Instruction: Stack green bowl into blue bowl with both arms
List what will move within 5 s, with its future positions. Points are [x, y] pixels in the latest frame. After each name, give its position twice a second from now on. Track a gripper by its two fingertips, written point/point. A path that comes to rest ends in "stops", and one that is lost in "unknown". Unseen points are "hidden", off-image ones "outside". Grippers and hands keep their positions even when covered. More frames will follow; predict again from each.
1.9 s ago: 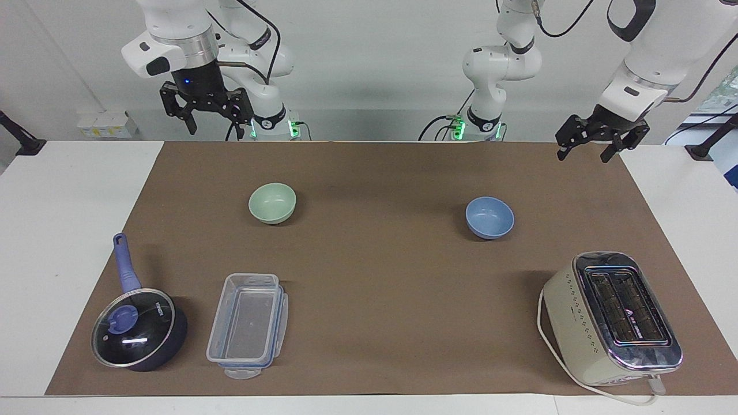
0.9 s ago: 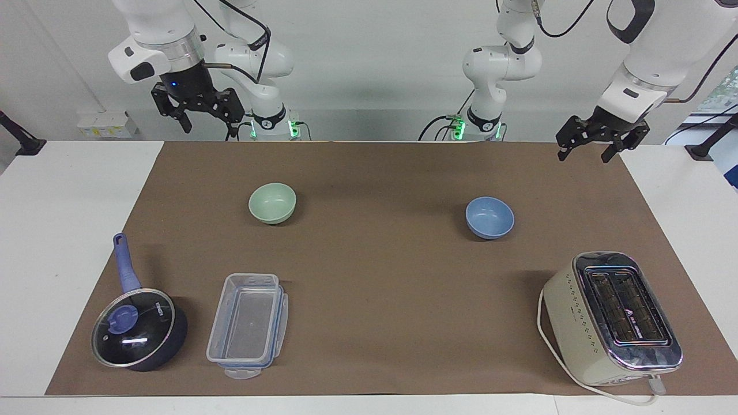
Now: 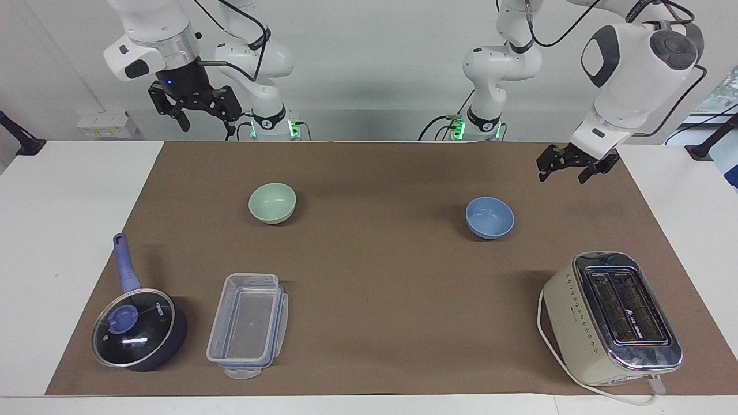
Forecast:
blue bowl: [490, 218] [490, 218] [490, 218] [490, 218] [490, 218] [488, 224] [496, 214] [503, 197] [475, 193] [424, 195] [405, 200]
robot's left gripper: [544, 178]/[581, 179] [528, 197]/[563, 198] [515, 211]/[548, 212] [501, 224]/[531, 226] [503, 229]/[514, 230] [508, 229]/[510, 229] [518, 221]/[520, 221] [526, 204]/[528, 204] [495, 201]/[498, 201] [446, 205]/[448, 205] [422, 210]/[424, 210]

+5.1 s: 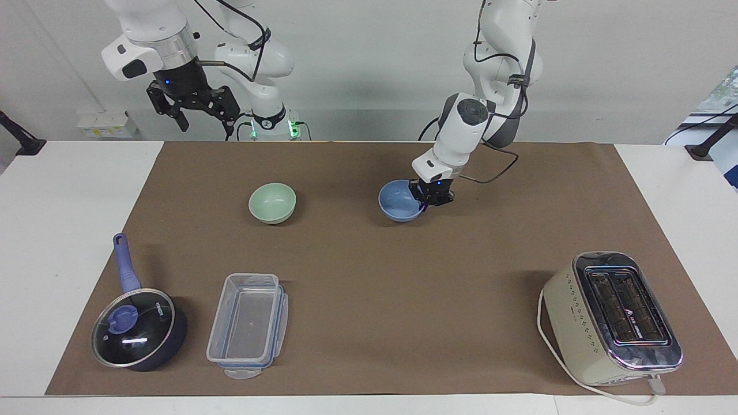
robot's left gripper: [421, 210]/[423, 211] [417, 210]/[426, 212] [422, 203]/[452, 210] [462, 202]/[494, 207] [532, 188]/[569, 189] [568, 173]/[606, 172] [572, 167]/[611, 166] stops
robot's right gripper: [188, 128]/[231, 131] [188, 128]/[230, 131] [187, 128]/[229, 132] [184, 128]/[226, 132] [184, 130]/[226, 134] [189, 154]/[229, 157] [210, 183]/[245, 185] [233, 201]/[266, 201] [238, 207]/[270, 207] stops

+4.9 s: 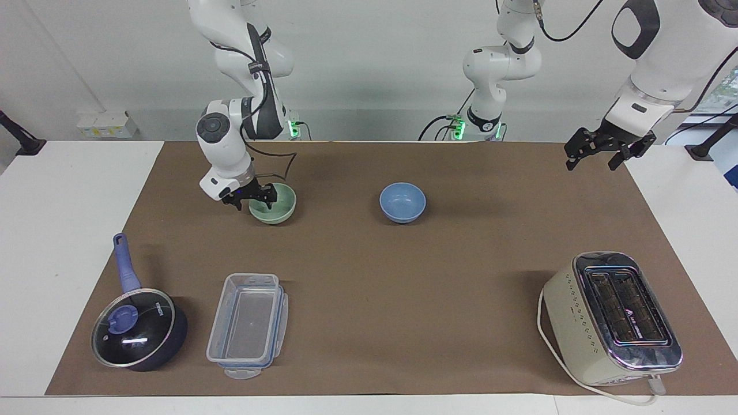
green bowl: [272, 203] [272, 203] [272, 203] [284, 202] [314, 191] [367, 175] [396, 182] [401, 190] [402, 196] stops
robot's right gripper: [241, 209]/[269, 207] [247, 210]/[268, 206] [252, 210]/[265, 207] [264, 207]/[265, 206] [288, 197]/[289, 197] [347, 178]/[348, 178] [376, 184]/[377, 183] [379, 199]/[380, 199] [380, 199]/[381, 199] [379, 199]/[382, 199] [372, 199]/[391, 197]

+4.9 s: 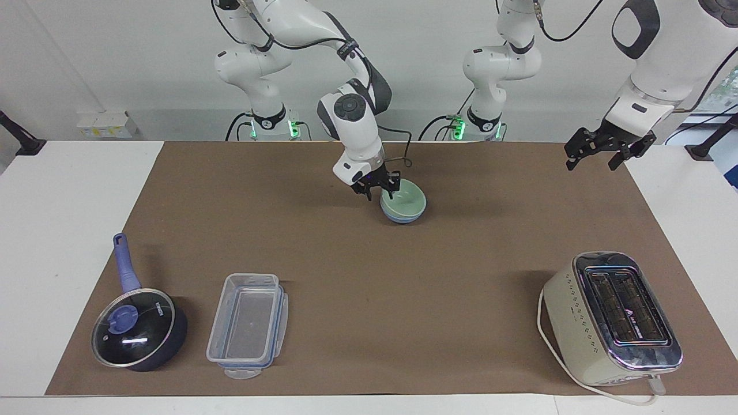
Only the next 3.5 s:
robot's right gripper: [371, 199]/[391, 197] [365, 194]/[389, 192] [291, 175]/[325, 174] [224, 145]/[264, 148] [194, 140]/[237, 144] stops

